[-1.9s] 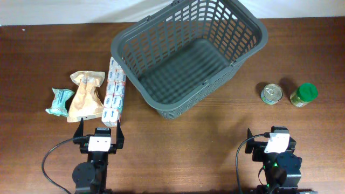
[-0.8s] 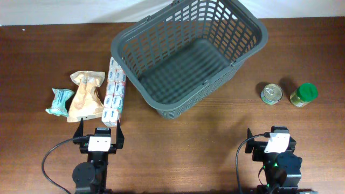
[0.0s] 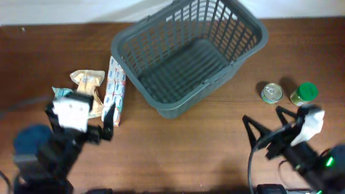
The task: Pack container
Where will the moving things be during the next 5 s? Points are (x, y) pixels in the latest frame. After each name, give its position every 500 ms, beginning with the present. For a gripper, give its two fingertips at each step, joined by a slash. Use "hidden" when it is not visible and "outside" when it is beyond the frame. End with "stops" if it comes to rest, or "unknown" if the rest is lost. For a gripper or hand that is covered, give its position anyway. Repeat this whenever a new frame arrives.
grey plastic basket: (189, 57) (189, 57) (189, 57) (189, 57) (189, 57) (189, 57) (189, 56) (192, 53) (198, 49) (204, 46) (206, 45)
robot's left gripper: (75, 95)/(113, 104) (66, 52)/(107, 65) (74, 45)/(111, 52) (93, 74)/(122, 71) (126, 92)/(142, 94) (175, 125)/(175, 125) (179, 125)/(179, 125) (173, 115)/(173, 115) (154, 99)/(154, 99) (144, 83)/(144, 83) (146, 83)/(146, 83)
robot's right gripper: (247, 115)/(275, 107) (256, 47)/(275, 41) (260, 22)/(261, 22) (233, 41)/(233, 41) (235, 45)/(235, 45) (234, 41)/(234, 41) (233, 47)/(233, 47) (242, 51)/(242, 51) (243, 56)/(243, 56) (234, 62)/(234, 62) (234, 62)/(234, 62)

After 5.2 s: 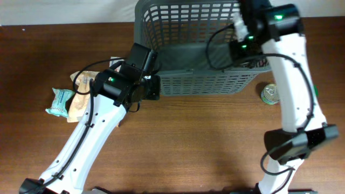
long tissue multipack: (114, 92) (114, 92) (114, 92) (114, 91) (114, 88) (113, 85) (111, 16) (200, 12) (198, 36) (197, 44) (197, 48)
robot's left gripper: (148, 87)/(148, 87) (120, 74)/(142, 75) (62, 72)/(92, 70) (93, 76)/(115, 79) (109, 89)/(127, 92) (115, 83)/(118, 83) outside (208, 13)/(209, 18) (201, 35)/(201, 39) (194, 16)/(203, 42) outside/(131, 23)
robot's right gripper: (243, 60)/(243, 60) (252, 53)/(274, 50) (327, 76)/outside (339, 89)/outside stops

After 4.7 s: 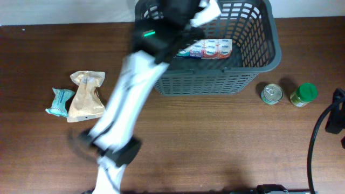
tan paper pouch: (87, 96) (87, 96) (87, 96) (87, 96) (89, 96) (90, 49) (172, 13) (223, 40) (217, 71) stops
robot's left gripper: outside/(193, 28) (82, 30)/(115, 50) (57, 89)/(85, 87) (76, 93)/(99, 91) (93, 96)/(94, 96) (84, 50)/(84, 50) outside (218, 45)/(218, 45) (224, 48)/(225, 74) outside/(131, 8) (30, 61)/(63, 59)

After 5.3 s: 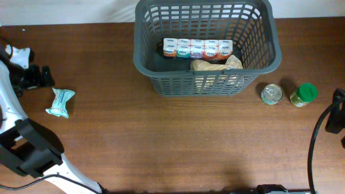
small teal packet: (60, 102) (61, 102) (62, 102) (62, 98) hidden hidden (182, 79) stops
robot's left gripper: (27, 88)/(55, 82) (46, 96)/(70, 91) (54, 98)/(77, 97) (66, 104)/(66, 103) (70, 21)/(71, 21) (182, 11)/(182, 13) (179, 68)/(179, 70) (160, 17)/(176, 45) (30, 3)/(75, 16) (49, 72)/(76, 64) (50, 73)/(77, 65)
robot's right gripper: (339, 89)/outside (339, 89)/outside (339, 89)/outside (339, 89)/outside (339, 89)/outside (339, 89)/outside (339, 89)/outside (339, 89)/outside (340, 88)/outside outside (341, 59)/outside

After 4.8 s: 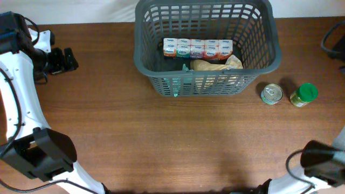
green-lidded jar: (303, 95) (303, 95) (303, 95) (303, 95) (303, 95) (304, 96) (309, 91) (310, 59) (252, 35) (231, 59) (231, 63)
robot's right gripper: (340, 55)/outside (310, 69)/(332, 87) (292, 87)/(312, 103) (289, 92)/(309, 108) (295, 93)/(313, 108) (297, 95)/(309, 105) (297, 95)/(308, 105) (320, 43)/(334, 56) (237, 26)/(256, 25) (222, 57)/(239, 57) (309, 7)/outside

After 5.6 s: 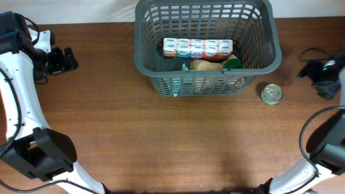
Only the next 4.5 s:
small tin can: (272, 94) (272, 94) (272, 94) (272, 94) (272, 94) (272, 94) (289, 64) (307, 34) (240, 31) (208, 57)
robot's right gripper: (300, 76)/(317, 91) (275, 79)/(296, 89) (269, 85)/(289, 95) (263, 91)/(282, 101) (263, 90)/(281, 100) (265, 91)/(279, 98) (273, 85)/(287, 93) (300, 22)/(320, 31) (215, 23)/(233, 19) (198, 62)/(213, 59)

